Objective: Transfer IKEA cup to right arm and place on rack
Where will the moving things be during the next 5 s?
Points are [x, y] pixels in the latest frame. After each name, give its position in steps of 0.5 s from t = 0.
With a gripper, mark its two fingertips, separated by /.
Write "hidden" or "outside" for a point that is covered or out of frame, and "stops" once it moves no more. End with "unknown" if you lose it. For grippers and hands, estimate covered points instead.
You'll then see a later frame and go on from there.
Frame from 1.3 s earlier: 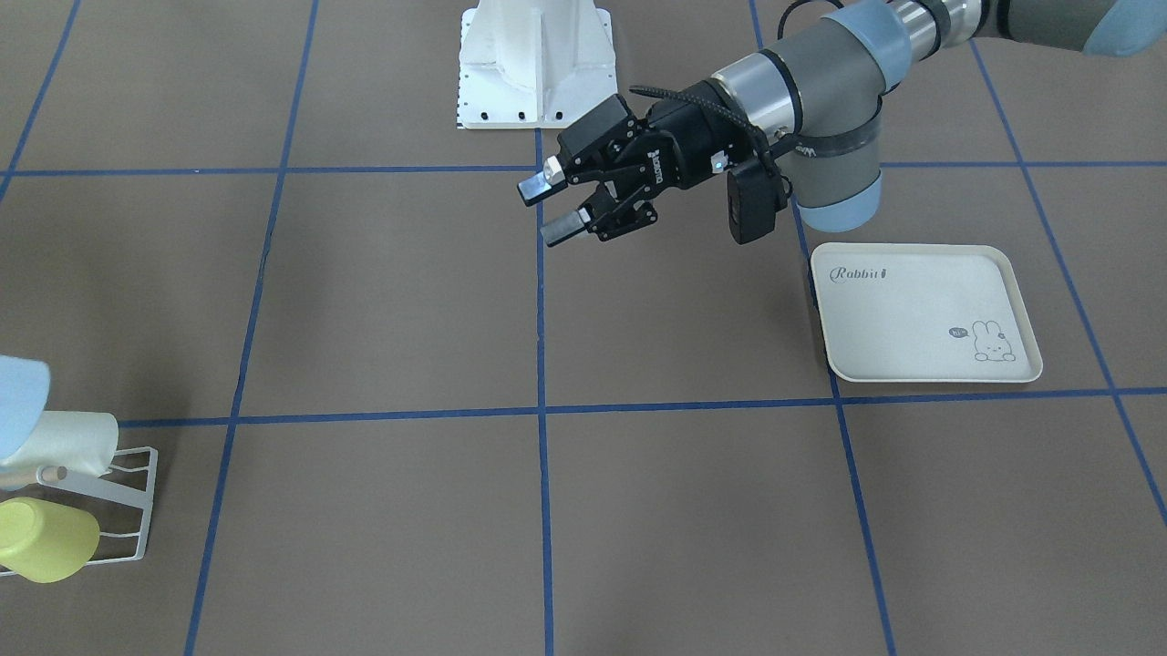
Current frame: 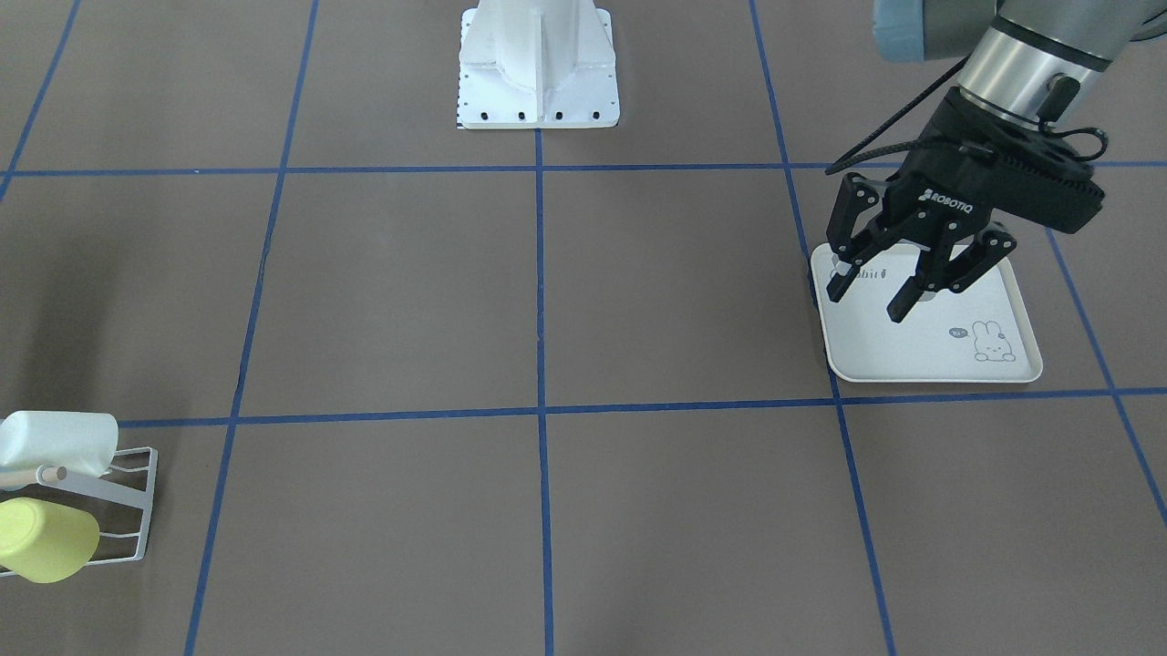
robot's left gripper: [888, 317]/[831, 298] [897, 309]/[840, 290] [896, 307]/[839, 287] [895, 303]/[837, 283] [893, 298]/[835, 277] [914, 299]/[854, 278] [1078, 302]/[1011, 282] outside/[1161, 284] outside outside outside

